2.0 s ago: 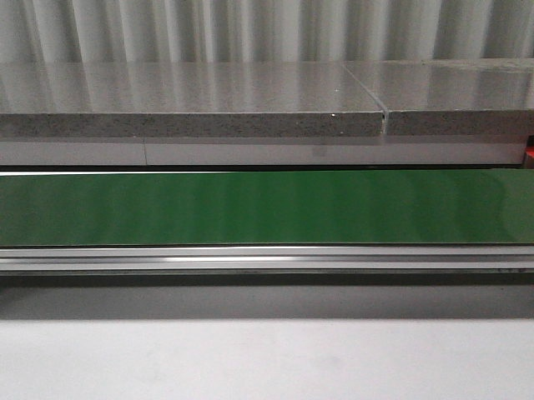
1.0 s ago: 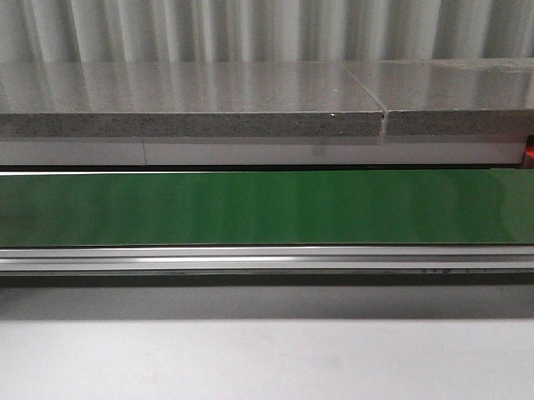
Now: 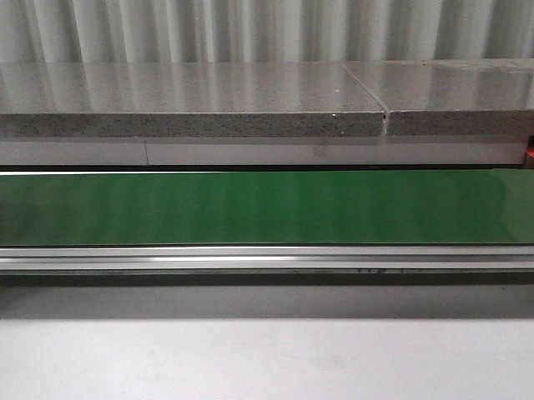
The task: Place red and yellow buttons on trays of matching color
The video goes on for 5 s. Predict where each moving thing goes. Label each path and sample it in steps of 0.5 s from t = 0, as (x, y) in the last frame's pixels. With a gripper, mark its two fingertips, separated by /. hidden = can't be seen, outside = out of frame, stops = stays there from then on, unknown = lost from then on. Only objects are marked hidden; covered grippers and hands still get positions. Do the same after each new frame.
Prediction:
red mushroom push button: hidden hidden hidden (48, 173) (79, 173) (112, 172) (144, 172) (173, 172) (205, 171) (236, 171) (269, 171)

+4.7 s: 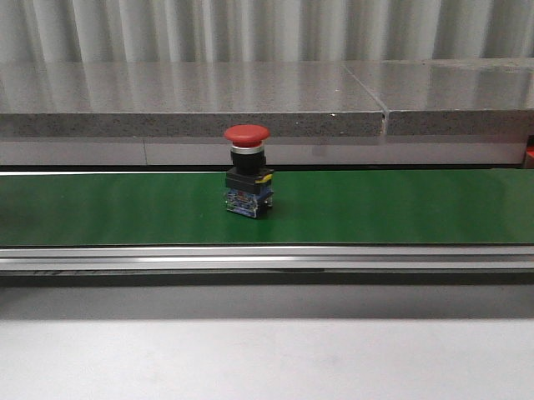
red mushroom push button: (249, 171) (282, 171) (313, 170) (344, 170) (375, 170) (407, 169) (440, 169) (472, 168) (506, 168) (531, 112) hidden
yellow mushroom push button: hidden hidden (0, 183) (8, 177) (37, 177) (67, 176) (98, 176) (130, 175) (161, 175) (194, 175) (226, 175)
robot's right gripper: outside outside outside outside outside outside outside outside (474, 151)/(532, 159) (520, 96)/outside outside

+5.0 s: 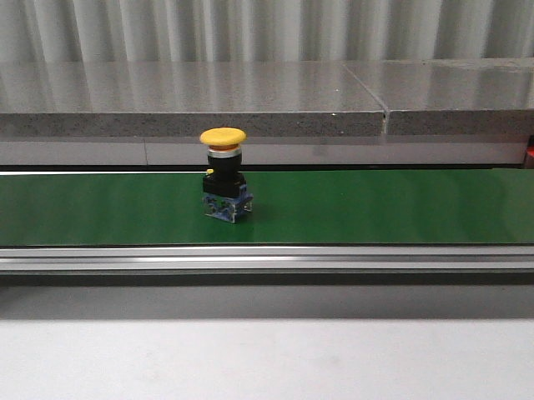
yellow mushroom push button: (226, 175) (257, 174) (288, 174) (318, 174) (348, 173) (382, 173) (413, 173) (441, 173) hidden hidden hidden
robot's right gripper: outside outside outside outside outside outside (447, 158)/(499, 159) (414, 166)/(441, 166) outside outside outside

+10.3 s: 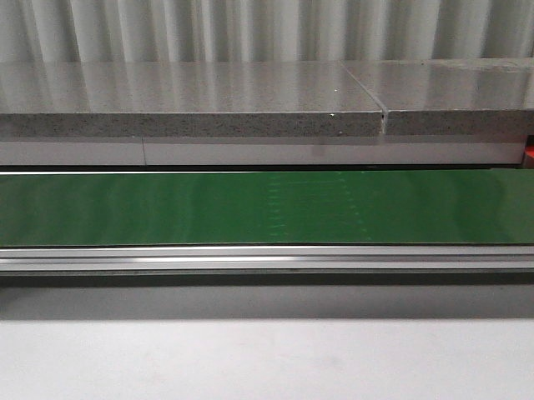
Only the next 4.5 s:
red mushroom push button: hidden hidden hidden hidden hidden hidden hidden (1, 190) (8, 175) (34, 174)

